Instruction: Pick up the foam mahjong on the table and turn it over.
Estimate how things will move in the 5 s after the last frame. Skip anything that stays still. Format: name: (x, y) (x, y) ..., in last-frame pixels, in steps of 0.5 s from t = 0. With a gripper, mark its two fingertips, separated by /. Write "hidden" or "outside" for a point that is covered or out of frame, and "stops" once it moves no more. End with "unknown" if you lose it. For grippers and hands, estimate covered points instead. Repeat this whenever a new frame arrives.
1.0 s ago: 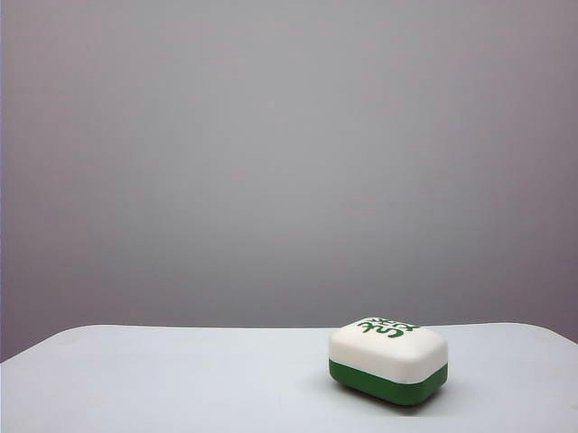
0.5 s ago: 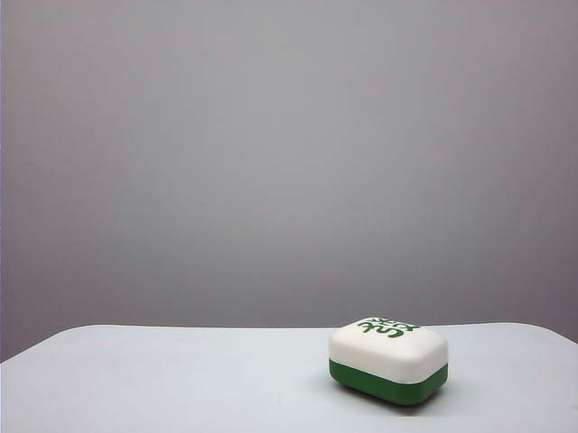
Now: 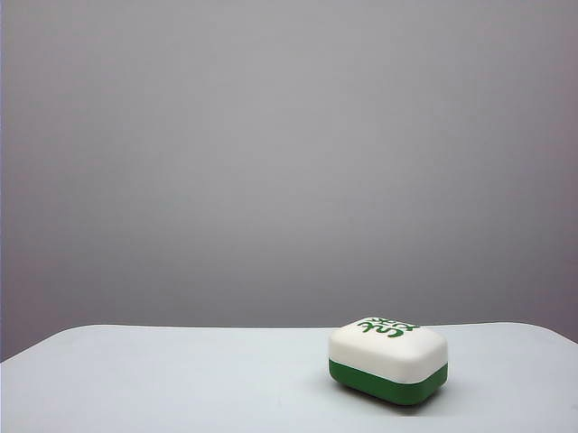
green and white foam mahjong tile: (388, 360) (388, 360) (388, 360) (388, 360) (387, 360) (381, 361) (385, 358) (428, 313) (454, 320) (458, 339) (421, 354)
robot's left gripper: outside outside (96, 65)/(96, 65) (135, 64)/(135, 64) (121, 145)/(121, 145) (123, 141)/(123, 141) (129, 130)/(129, 130) (141, 116)/(141, 116) (136, 120)/(136, 120) stops
robot's right gripper: outside outside (536, 30)/(551, 36) (417, 184)/(441, 196) (423, 292)/(446, 304) (399, 315)/(424, 340) (400, 339)/(414, 353) (434, 281)/(436, 281) (481, 295)/(484, 294) (431, 329)/(443, 323) (364, 300)/(380, 303)

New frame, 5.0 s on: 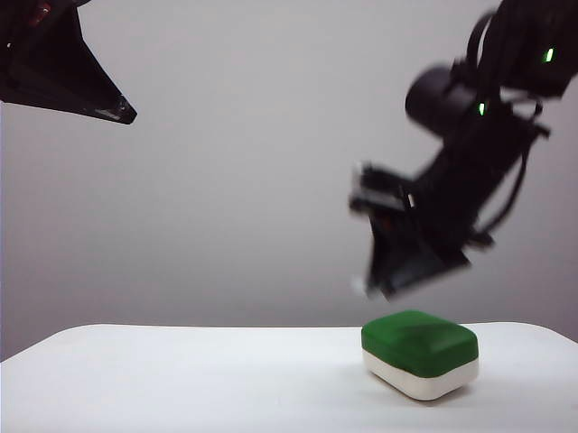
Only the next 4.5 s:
robot's left gripper: (137, 120)/(137, 120) (104, 67)/(104, 67) (7, 35)/(7, 35) outside outside outside outside outside outside outside
robot's right gripper: (361, 293)/(377, 297) (411, 216)/(413, 216) (511, 46)/(511, 46) outside outside outside outside outside outside outside

